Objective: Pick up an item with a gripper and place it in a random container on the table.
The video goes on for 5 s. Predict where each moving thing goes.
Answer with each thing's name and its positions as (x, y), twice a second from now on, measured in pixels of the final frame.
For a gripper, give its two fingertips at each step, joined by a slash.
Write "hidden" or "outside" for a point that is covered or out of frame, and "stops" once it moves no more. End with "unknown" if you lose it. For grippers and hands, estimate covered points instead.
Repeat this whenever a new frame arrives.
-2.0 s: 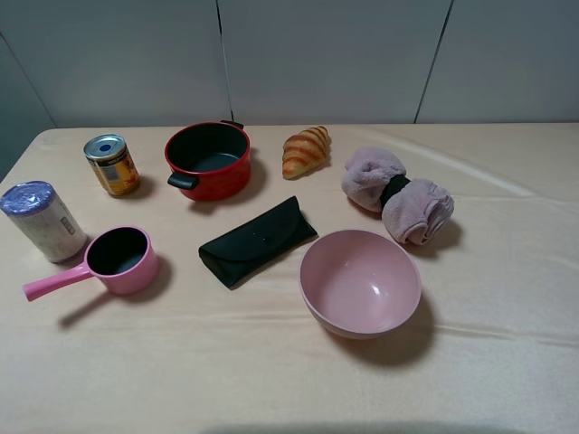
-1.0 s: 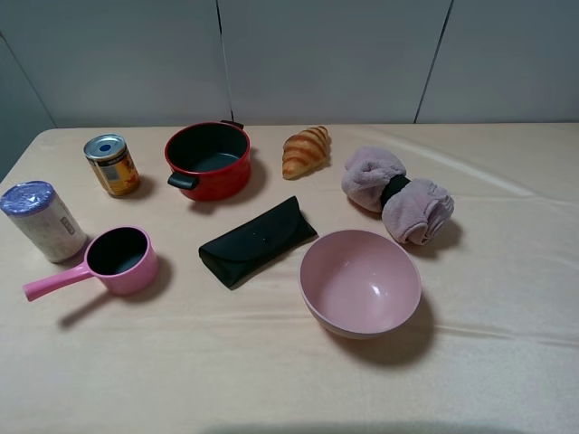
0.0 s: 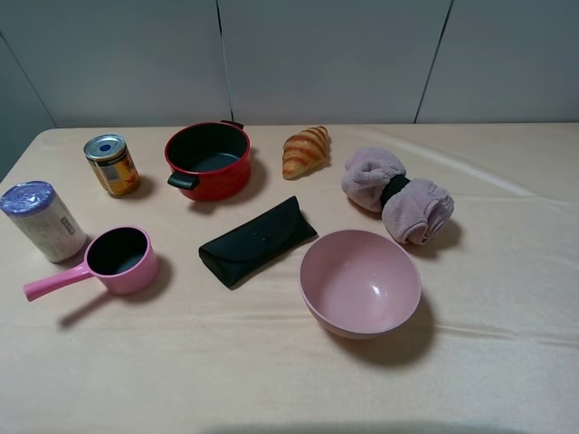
black robot gripper: outside outside outside outside (5, 207)/(0, 188) (29, 201)/(0, 175) (50, 192)/(3, 170) (73, 205)/(23, 180) (84, 221)/(34, 195) (91, 235)/(43, 208) (92, 239)/(45, 213)

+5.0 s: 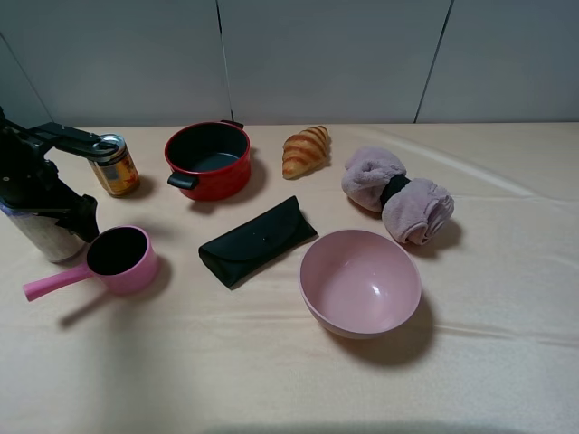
white cylindrical roll with purple top: (43, 222) (48, 224) (48, 225) (46, 216) (47, 187) (48, 158) (80, 131) (158, 124) (226, 144) (296, 170) (356, 203)
black robot gripper: (92, 240)/(45, 213) (85, 237)/(49, 217) (82, 235)/(49, 217) (82, 226)/(48, 207) (83, 199)/(48, 178) (85, 171)/(48, 150) (116, 145)/(79, 123) (192, 139)/(156, 116) (259, 165)/(224, 139) (328, 195)/(293, 166) (382, 234)/(351, 200)

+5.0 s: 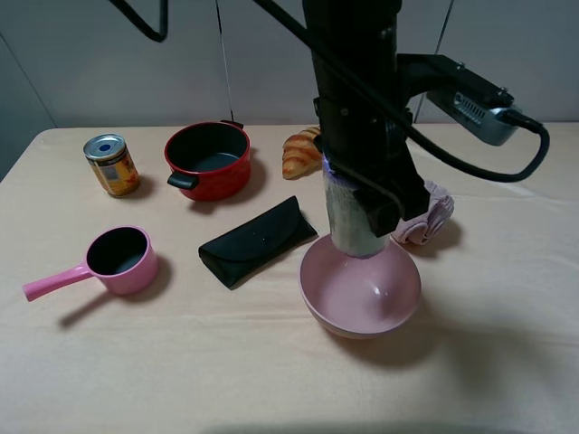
white cylindrical roll with purple top: (356, 203) (369, 231) (364, 252) (367, 263) (373, 261) (369, 266) (359, 272) (365, 271) stops
black robot gripper: (382, 234)/(351, 200) (389, 263)/(363, 227) (382, 284)/(359, 247) (384, 293)/(362, 257) (390, 292)/(368, 256) (393, 296)/(367, 253) (397, 299)/(362, 246) (400, 302)/(360, 243) (403, 301)/(363, 236) (416, 257)/(369, 187) (430, 208)/(377, 134)

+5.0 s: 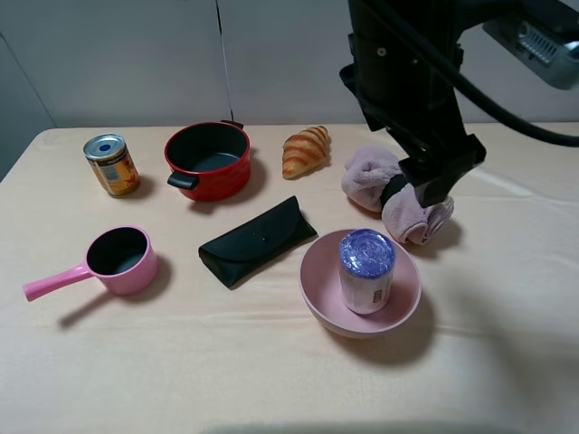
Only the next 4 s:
black robot gripper: (431, 204)/(377, 129) (311, 241)/(257, 172) (192, 277)/(136, 214) (95, 354)/(43, 286) (34, 377)/(8, 340) outside outside outside outside

